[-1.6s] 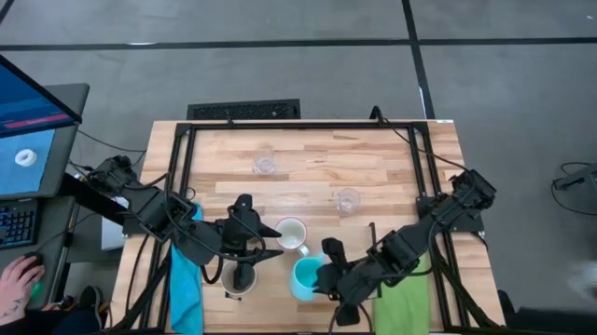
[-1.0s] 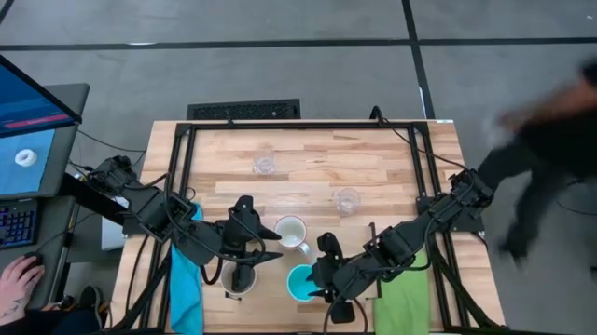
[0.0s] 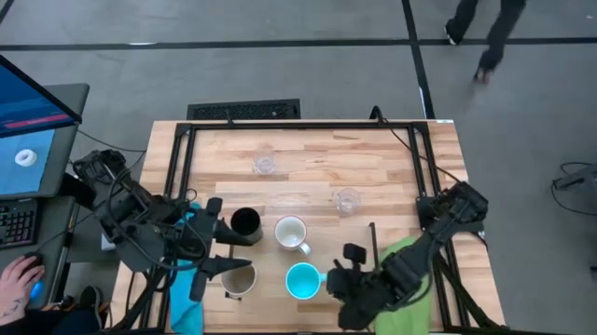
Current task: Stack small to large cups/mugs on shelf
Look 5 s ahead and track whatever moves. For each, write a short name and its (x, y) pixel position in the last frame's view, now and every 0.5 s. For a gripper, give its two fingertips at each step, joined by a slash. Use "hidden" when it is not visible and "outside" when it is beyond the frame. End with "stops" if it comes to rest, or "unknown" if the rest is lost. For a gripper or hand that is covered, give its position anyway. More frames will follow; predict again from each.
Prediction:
robot's left gripper: (254, 244)/(253, 261) (254, 245)/(252, 262) (241, 237)/(238, 254) (229, 213)/(226, 229) (226, 179)/(229, 194) (230, 166)/(235, 178) (222, 157)/(229, 167) (231, 141)/(242, 154) (250, 125)/(259, 137) (244, 131)/(252, 139) (240, 144)/(249, 151)
robot's right gripper: (333, 287)/(333, 284) (312, 282)/(312, 280) (321, 293)/(320, 285) (355, 245)/(351, 234) (366, 191)/(365, 181) (387, 169)/(386, 159) (392, 151)/(392, 141) (389, 143)/(389, 134) (363, 158)/(365, 150) (351, 171)/(352, 164) (348, 174)/(350, 168)

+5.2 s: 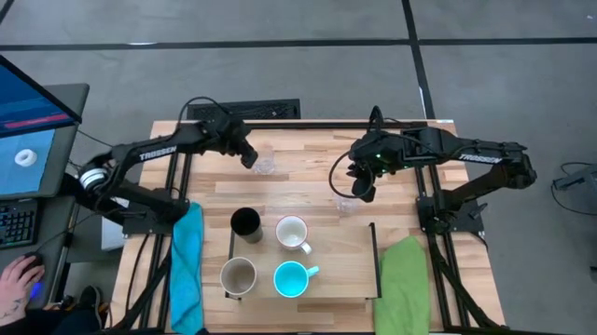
clear plastic mug: (264, 163) (264, 163) (263, 163) (270, 157) (284, 138) (293, 135) (298, 138) (303, 138) (307, 137) stops
robot's left gripper: (248, 145)/(256, 152) (251, 149)/(259, 156) (254, 154)/(255, 156) (263, 149)/(263, 149) (270, 127)/(270, 127) (280, 129)/(280, 129) (287, 132)/(287, 132) (294, 133)/(294, 133) stops
robot's right gripper: (347, 174)/(349, 168) (347, 175)/(349, 169) (347, 175)/(349, 169) (343, 174)/(345, 168) (316, 173)/(316, 165) (299, 184)/(300, 174) (295, 176)/(299, 159) (296, 171)/(299, 156) (298, 171)/(301, 157) (298, 164)/(301, 152) (300, 159)/(300, 158)

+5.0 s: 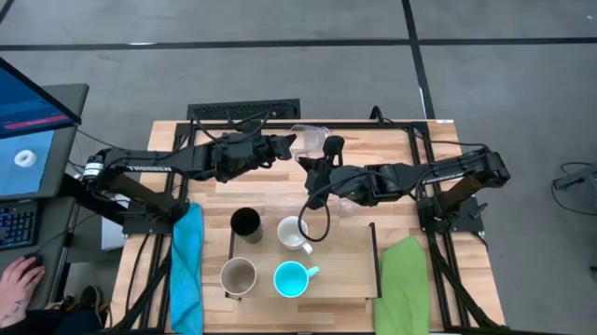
clear plastic mug: (310, 140) (332, 139) (372, 161) (370, 210) (350, 235) (343, 240) (344, 237) (346, 235) (349, 235) (351, 238) (353, 239)
white mug with red rim: (292, 234) (292, 234) (292, 234) (292, 234) (292, 234) (292, 234) (292, 234) (294, 234) (299, 234) (302, 234) (304, 234)
robot's left gripper: (296, 135)/(296, 135) (305, 140)/(310, 141) (298, 147)/(294, 153) (283, 151)/(278, 160) (282, 154)/(277, 163) (280, 157)/(276, 167) stops
robot's right gripper: (300, 159)/(300, 158) (315, 145)/(315, 144) (368, 187)/(368, 186) (369, 235)/(369, 234) (348, 258)/(348, 256) (340, 260)/(340, 258) (339, 257)/(338, 251) (342, 263)/(339, 248) (348, 261)/(346, 245) (354, 272)/(350, 256) (355, 275)/(352, 257)

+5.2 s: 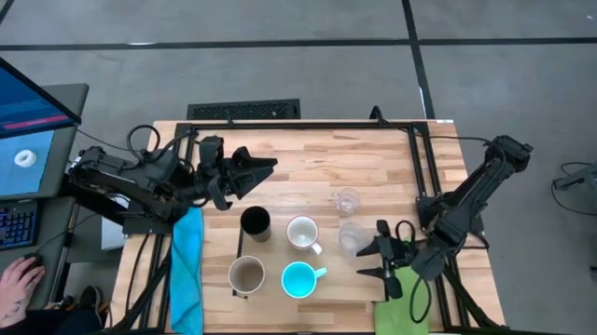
clear plastic mug: (347, 201) (347, 201) (347, 201) (347, 201) (347, 201) (347, 200) (351, 183) (340, 169) (318, 176) (309, 181) (308, 183)
robot's left gripper: (278, 160)/(275, 168) (278, 160)/(275, 168) (275, 150)/(272, 158) (269, 138)/(267, 144) (269, 137)/(268, 144) (269, 137)/(268, 144) (271, 141)/(270, 148) (280, 157)/(283, 170) (294, 170)/(298, 186) (295, 170)/(299, 186) (299, 176)/(301, 187)
robot's right gripper: (357, 273)/(355, 255) (370, 270)/(368, 252) (375, 211)/(381, 196) (369, 191)/(378, 182) (355, 191)/(363, 183) (355, 195)/(359, 191) (356, 180)/(356, 180) (354, 153)/(354, 153) (325, 165)/(326, 164) (315, 168)/(315, 167) (315, 169)/(316, 168)

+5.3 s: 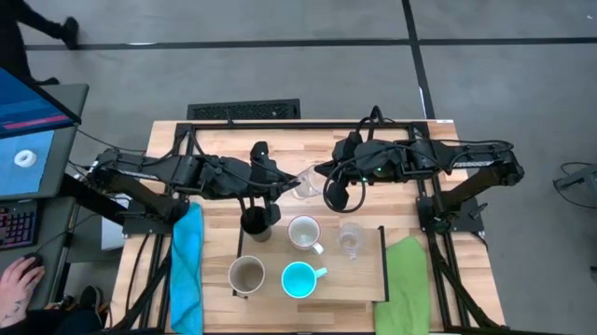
clear plastic mug: (308, 183) (307, 184) (310, 186) (233, 256) (229, 265) (295, 217) (307, 252) (318, 305) hidden hidden (354, 322)
robot's left gripper: (300, 179)/(300, 183) (300, 180)/(300, 180) (301, 172)/(301, 174) (223, 218)/(222, 220) (240, 264)/(239, 267) (283, 227)/(283, 228) (283, 241)/(284, 242) outside outside outside (339, 333)/(339, 333)
robot's right gripper: (315, 169)/(316, 168) (314, 175)/(317, 168) (344, 164)/(346, 151) (379, 168)/(377, 157) (368, 178)/(367, 167) (363, 168)/(364, 158) (367, 158)/(368, 149) (370, 169)/(371, 161) (362, 183)/(363, 176) (365, 195)/(365, 186) (369, 205)/(369, 196)

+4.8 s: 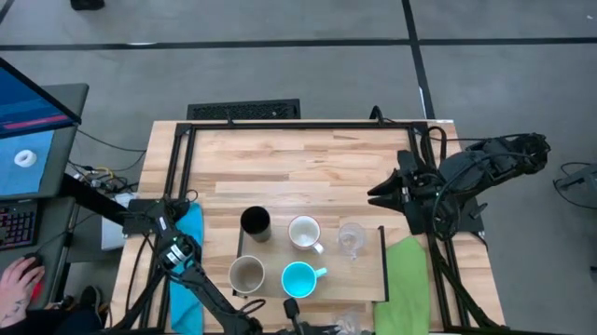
clear plastic mug: (351, 329) (359, 313) (358, 308) (360, 307) (363, 304) (364, 301) (362, 301) (360, 301) (358, 296) (357, 292) (354, 282)
robot's left gripper: (339, 329)/(340, 330) (348, 321)/(349, 322) (346, 315)/(347, 316) (350, 312)/(351, 313) (352, 310)/(353, 311) (353, 306)/(354, 308) (357, 310)/(357, 312) (362, 308)/(363, 309) (360, 302)/(361, 305) (350, 296)/(358, 312) (341, 308)/(349, 325)
robot's right gripper: (368, 202)/(368, 193) (371, 213)/(371, 204) (381, 272)/(379, 256) (371, 289)/(369, 272) (375, 293)/(372, 277) (376, 292)/(374, 276) (374, 293)/(374, 290) (375, 289)/(375, 288) (372, 284)/(372, 284) (369, 277)/(369, 277) (366, 262)/(366, 262)

